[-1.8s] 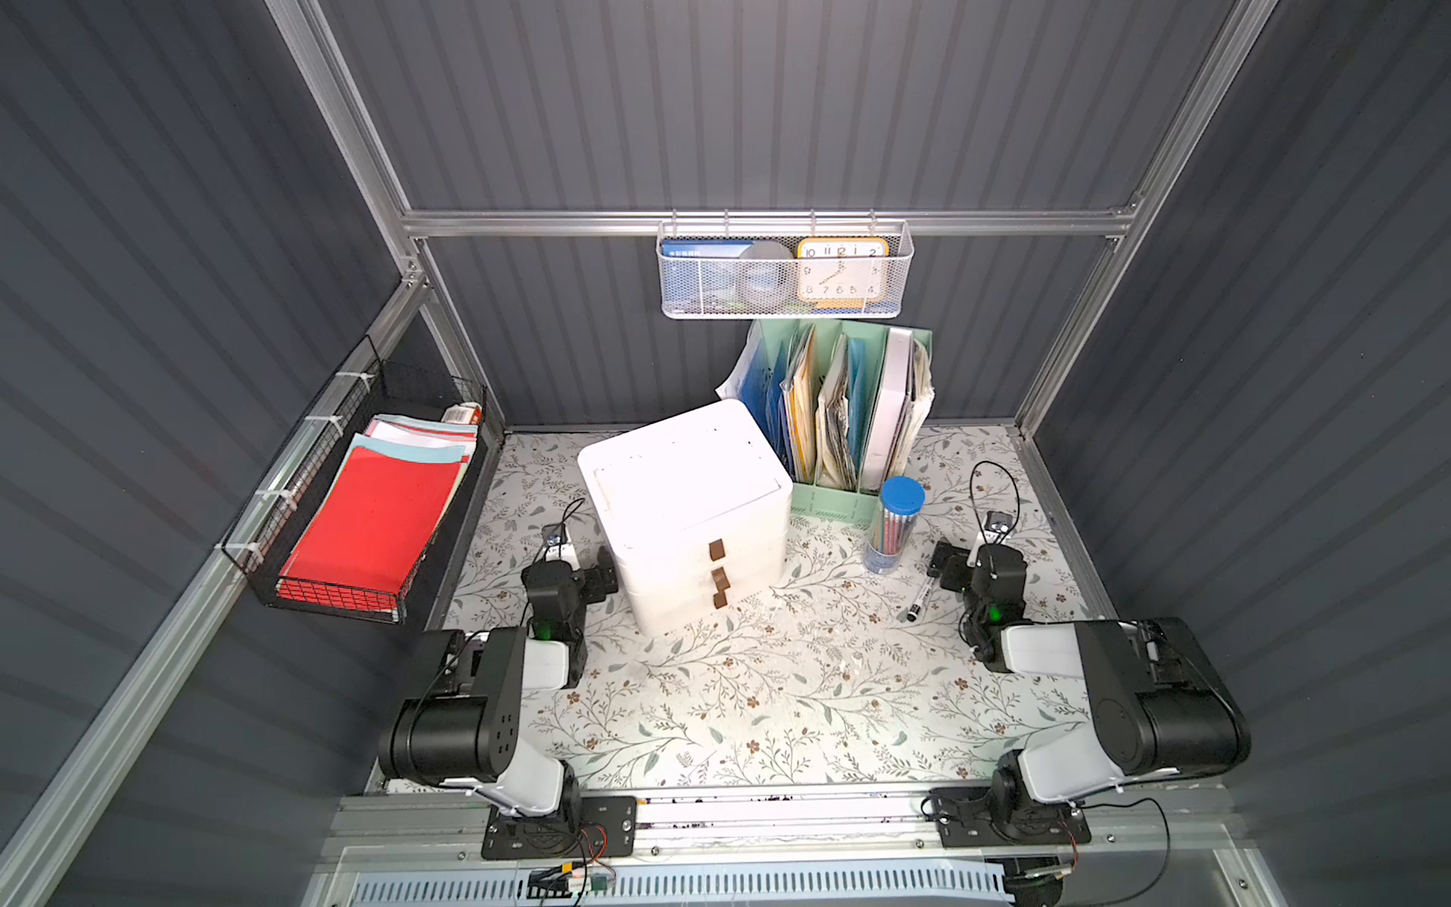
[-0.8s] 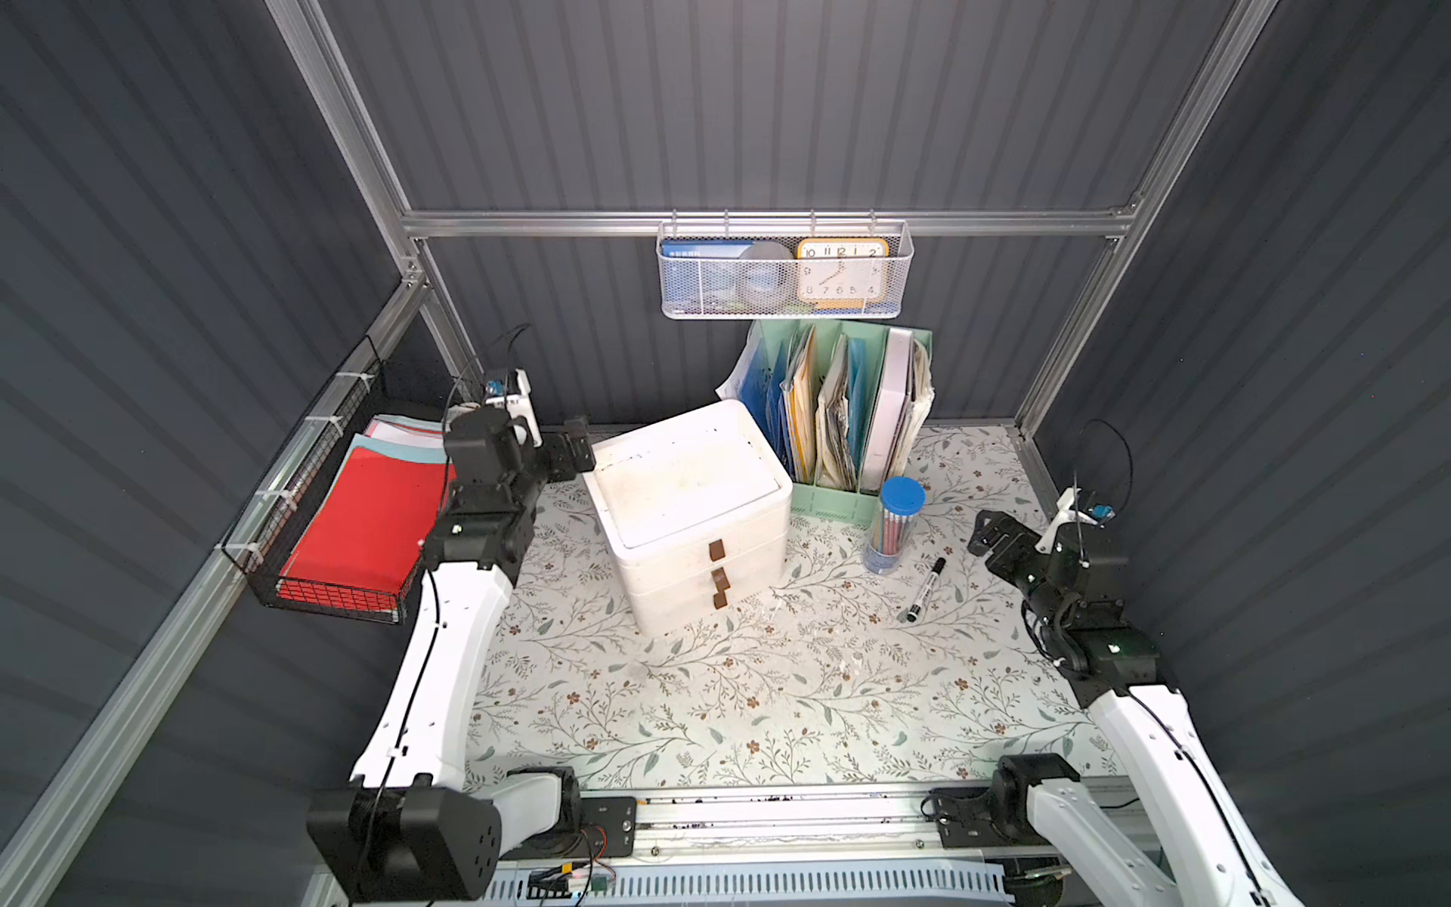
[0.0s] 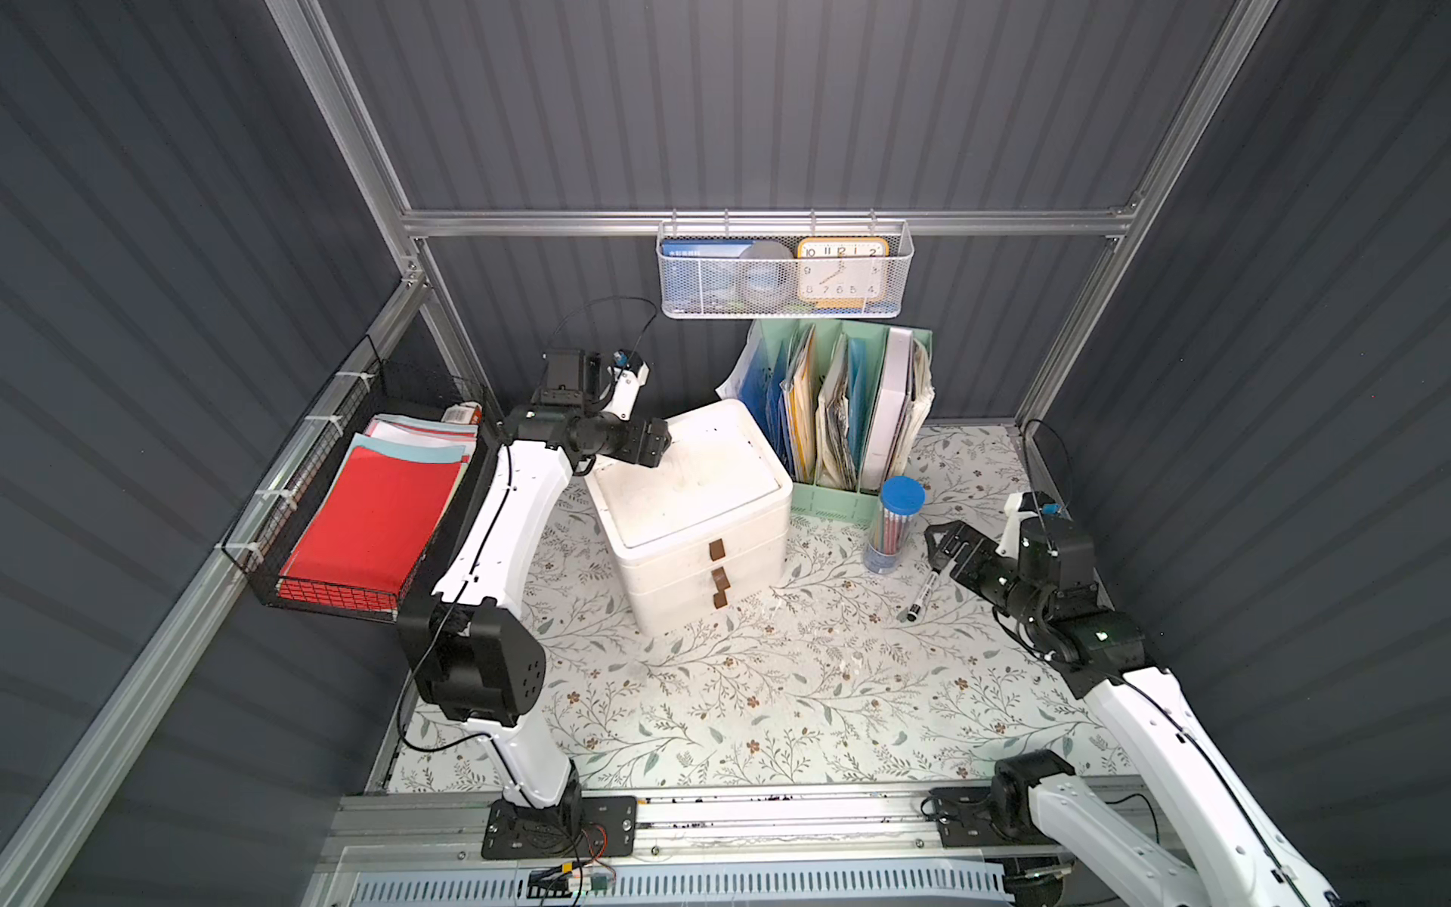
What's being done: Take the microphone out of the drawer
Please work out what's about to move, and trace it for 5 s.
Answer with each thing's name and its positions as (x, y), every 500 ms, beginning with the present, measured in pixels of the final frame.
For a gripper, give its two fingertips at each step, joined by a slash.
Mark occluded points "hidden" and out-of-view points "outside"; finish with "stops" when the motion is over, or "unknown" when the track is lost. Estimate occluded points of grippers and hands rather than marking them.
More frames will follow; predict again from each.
white drawer cabinet: (687, 515) (688, 520) (689, 531) (692, 533) (692, 535) (687, 549) (683, 548) stops
white drawer with brown tab: (694, 512) (696, 516) (701, 524) (703, 526) (703, 528) (701, 538) (698, 536) (694, 529) (692, 526) (695, 526) (746, 533)
left gripper: (667, 426)/(660, 460) (657, 434)/(648, 465) (660, 447)/(648, 476) (673, 447)/(664, 478) (669, 449)/(657, 483) (661, 471)/(650, 507) (654, 478)/(644, 516) stops
right gripper: (932, 562)/(930, 528) (911, 564)/(906, 532) (891, 567)/(884, 535) (877, 567)/(868, 535) (859, 583)/(843, 551) (805, 591)/(785, 563) (787, 581)/(767, 554) (775, 565)/(757, 542) (766, 549)/(757, 536) (773, 541)/(769, 534) (821, 544)/(819, 537)

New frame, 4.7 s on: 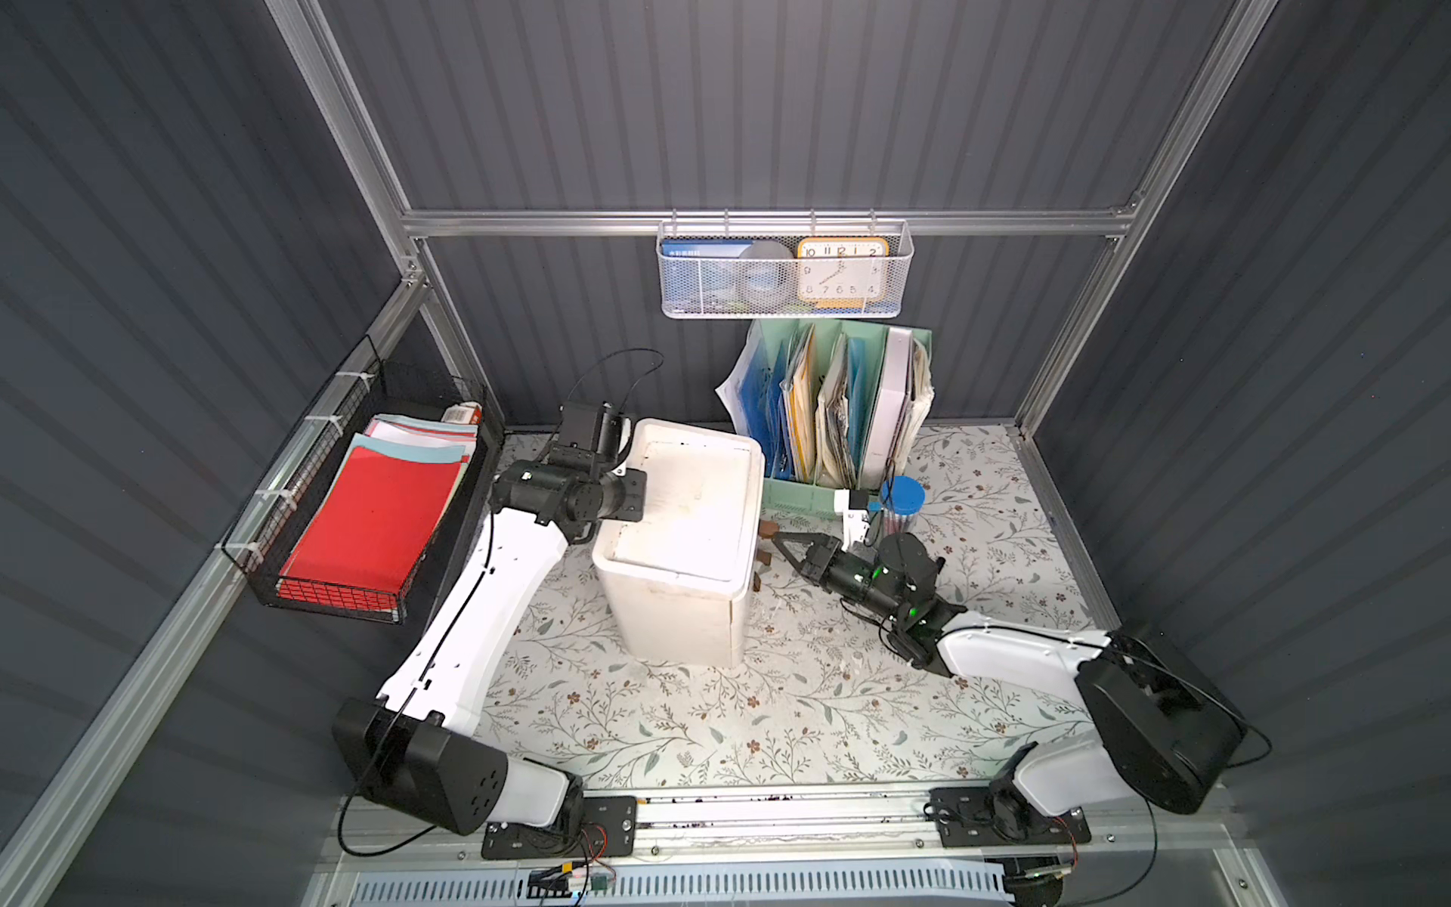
white drawer with brown tab: (696, 526) (763, 535) (793, 540) stops
mint green microphone: hidden (774, 540) (795, 549) (794, 549) (794, 549) (794, 549) (791, 548) (791, 542) (796, 514) (832, 470) (951, 503)
right gripper: (778, 540)/(775, 533) (842, 556)/(836, 545) (864, 566)/(856, 543) (825, 536)/(826, 505) (799, 528)/(809, 506) (784, 541)/(804, 541) (773, 548)/(801, 561) (776, 542)/(802, 553) (781, 516)/(809, 524) (814, 487)/(845, 493) (926, 519)/(956, 530)

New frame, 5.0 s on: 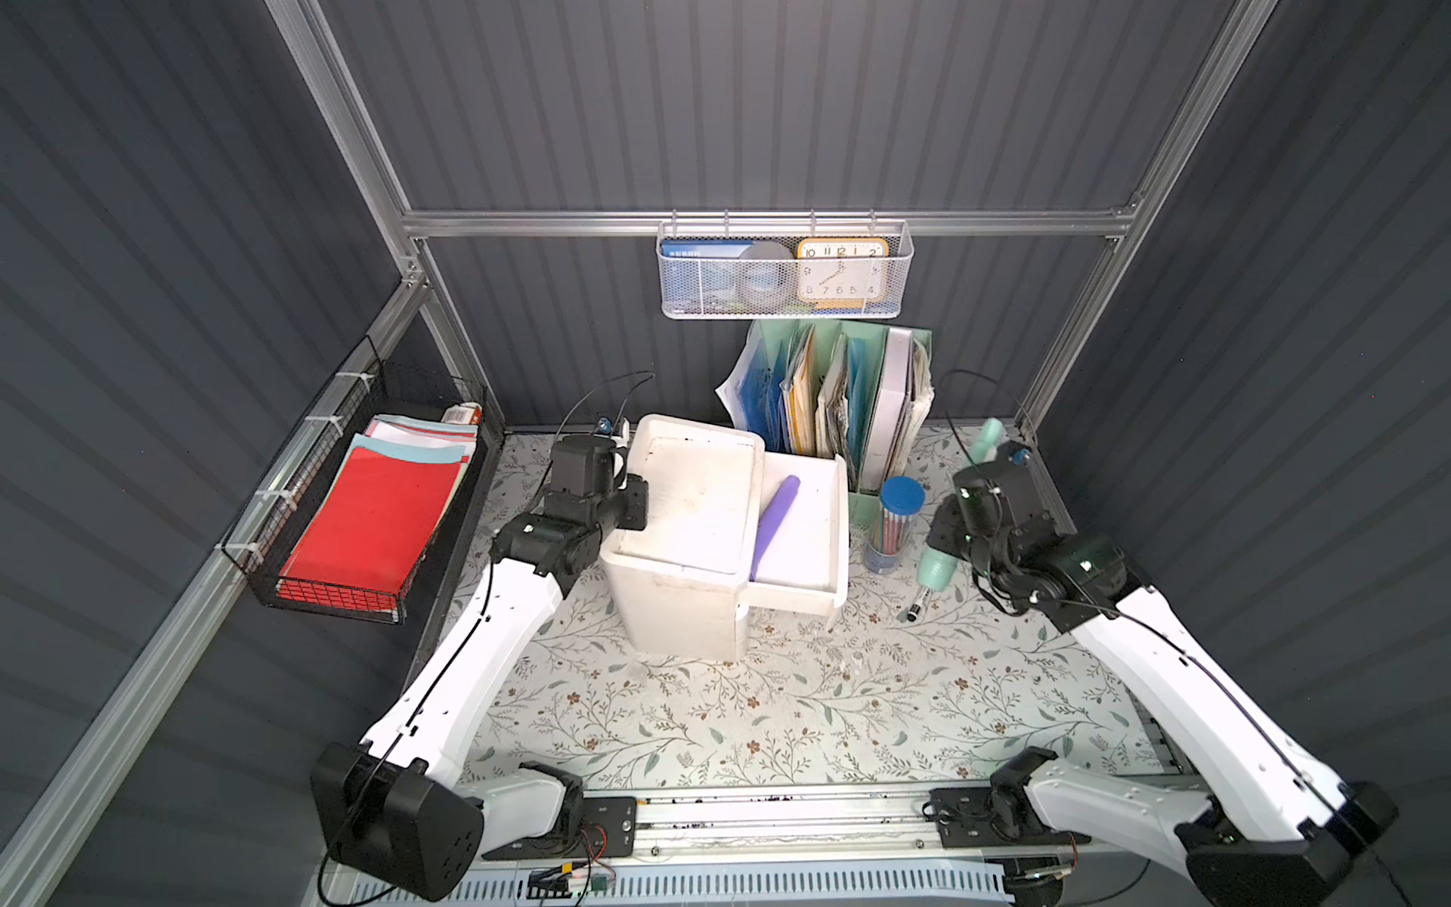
mint green microphone: (961, 508) (968, 566) (950, 584) (932, 603) (930, 602) (927, 599) (923, 596) (915, 593) stops
black and white marker: (925, 590) (923, 589) (919, 588) (916, 587) (903, 579) stops
right gripper: (936, 524)/(966, 535) (944, 574)/(971, 586) (931, 584)/(958, 593) (918, 594)/(945, 601) (915, 592)/(944, 601) (920, 583)/(943, 560) (927, 540)/(948, 515) (860, 479)/(889, 466) (795, 484)/(821, 497) (775, 495)/(801, 513) (764, 503)/(791, 519)

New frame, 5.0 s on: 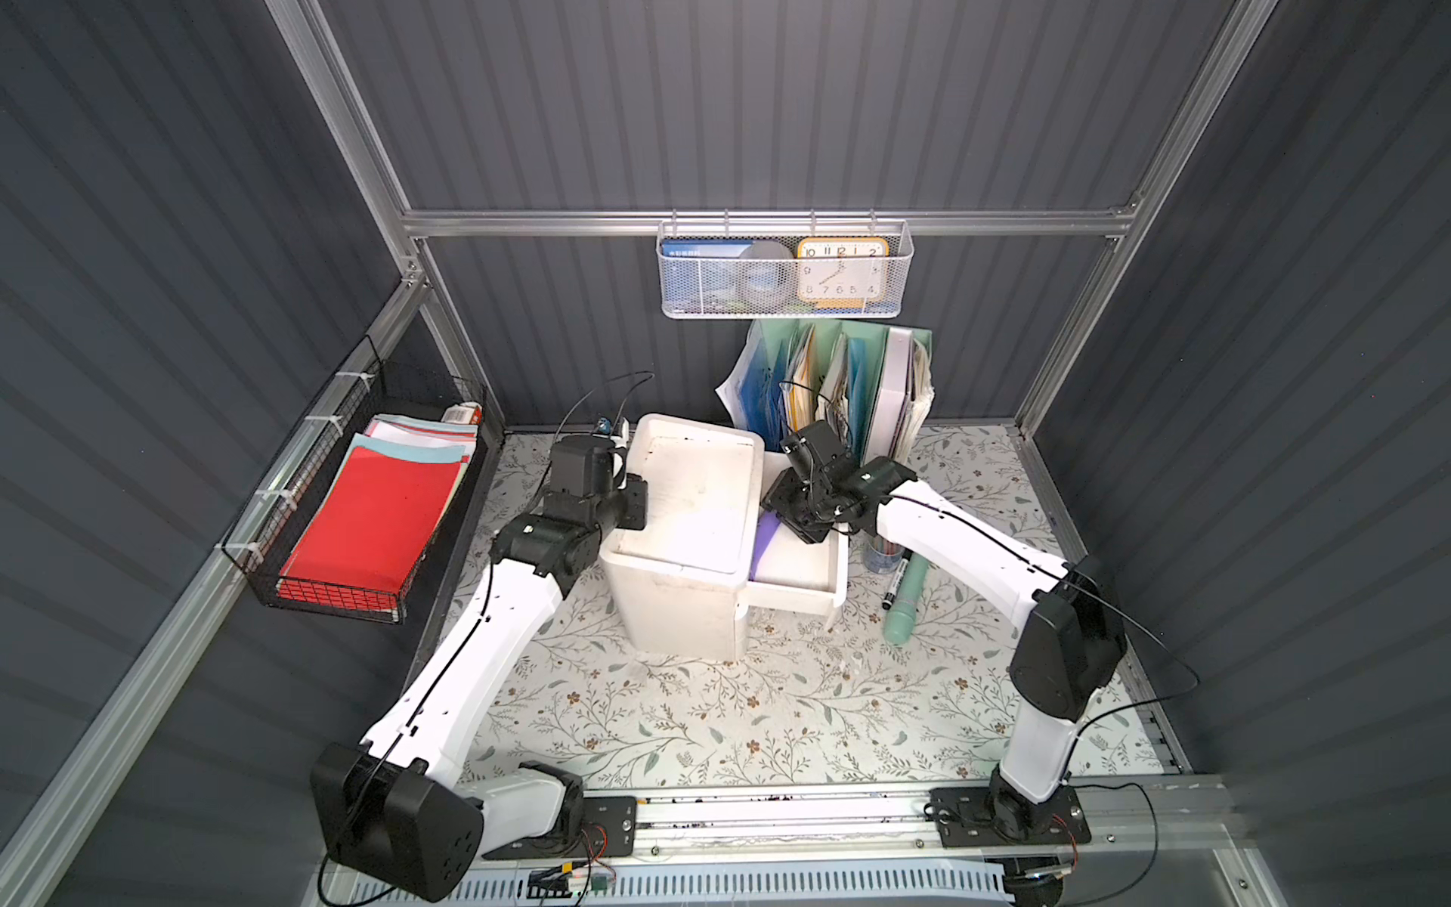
purple microphone: (769, 531) (767, 530) (768, 524) (798, 519) (868, 478) (986, 522) (969, 608) (948, 628) (940, 623) stops
right gripper: (764, 503)/(791, 519) (767, 502)/(787, 513) (768, 495)/(789, 505) (794, 488)/(816, 494) (859, 467)/(884, 474) (975, 506)/(998, 519) (967, 577)/(990, 591) (948, 592)/(970, 602) (938, 587)/(962, 596) (933, 576)/(958, 586) (932, 558)/(957, 571)

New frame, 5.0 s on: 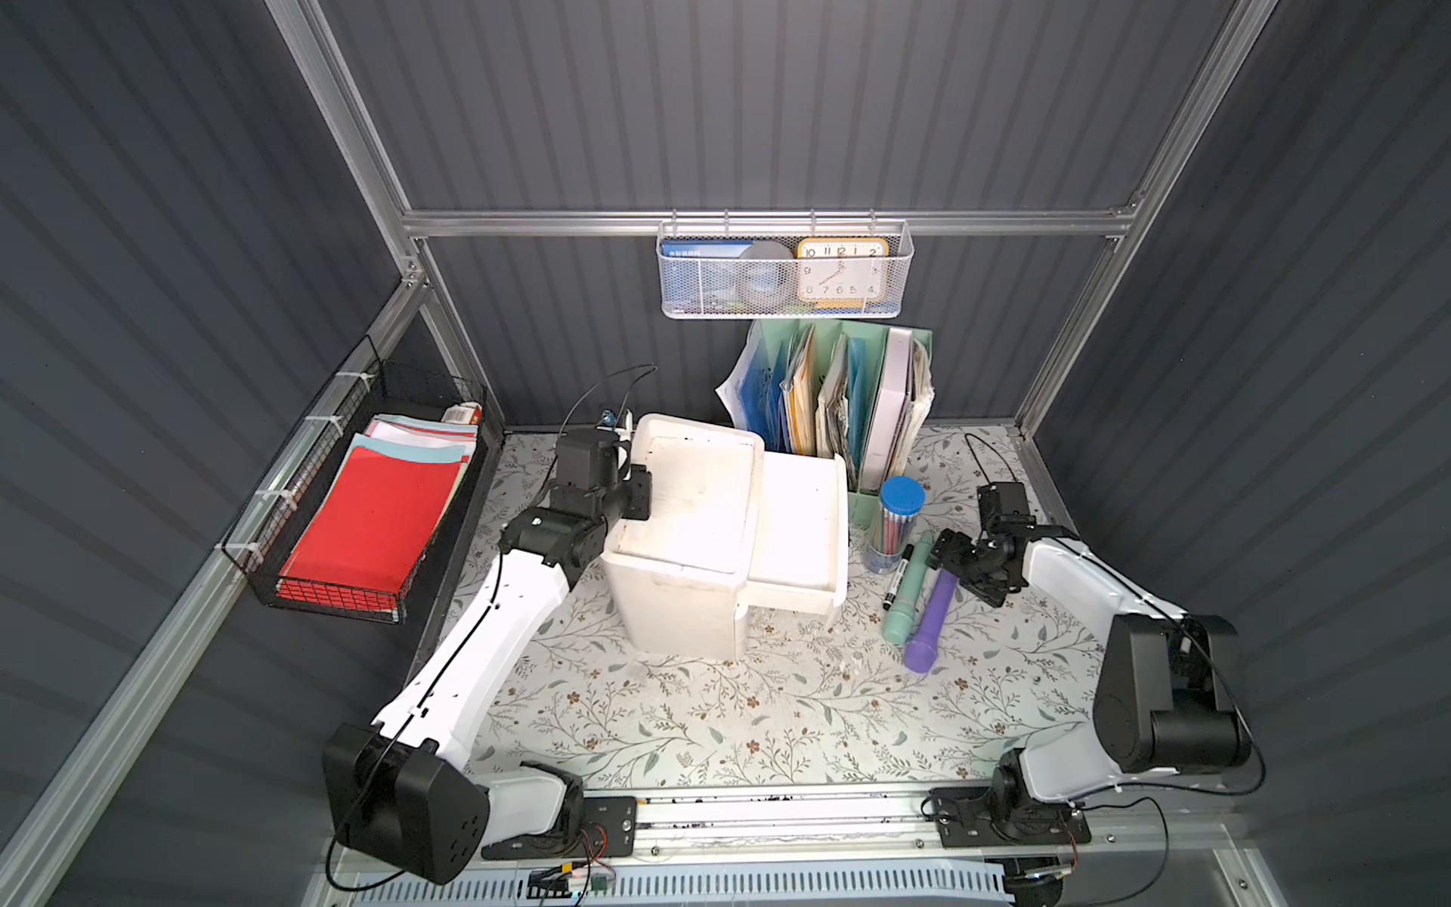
white drawer with brown tab: (794, 533) (794, 533) (794, 533) (794, 533) (794, 533) (761, 530) (719, 525) (700, 522) stops
right gripper: (932, 558)/(957, 571) (941, 537)/(961, 512) (923, 551)/(932, 544) (872, 528)/(879, 522) (848, 526)/(852, 519) (819, 520)/(823, 513) (782, 515)/(787, 509) (771, 519)/(775, 512) (796, 558)/(805, 546) (778, 562)/(773, 549) (771, 553)/(762, 537)

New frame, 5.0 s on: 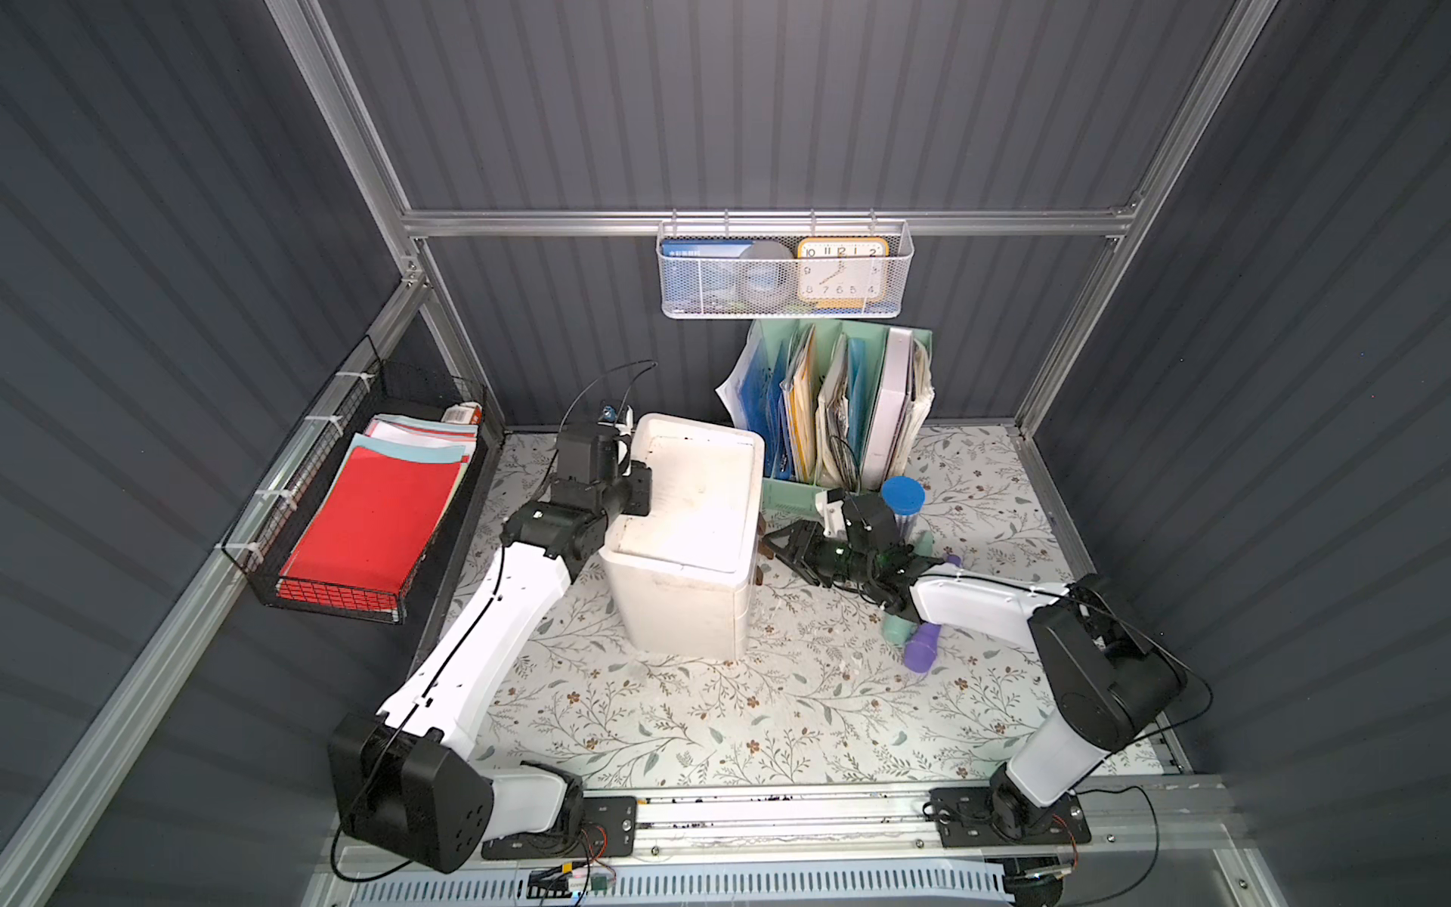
white drawer with brown tab: (698, 553) (698, 553) (698, 553) (702, 554) (718, 556) (734, 557) (773, 561) stops
right gripper: (771, 553)/(762, 537) (770, 556)/(761, 540) (769, 558)/(759, 542) (765, 549)/(763, 540) (782, 549)/(781, 541) (799, 549)/(799, 542) (835, 563)/(837, 555) (840, 560)/(844, 547) (824, 542)/(836, 533) (781, 547)/(804, 566) (775, 560)/(803, 578)

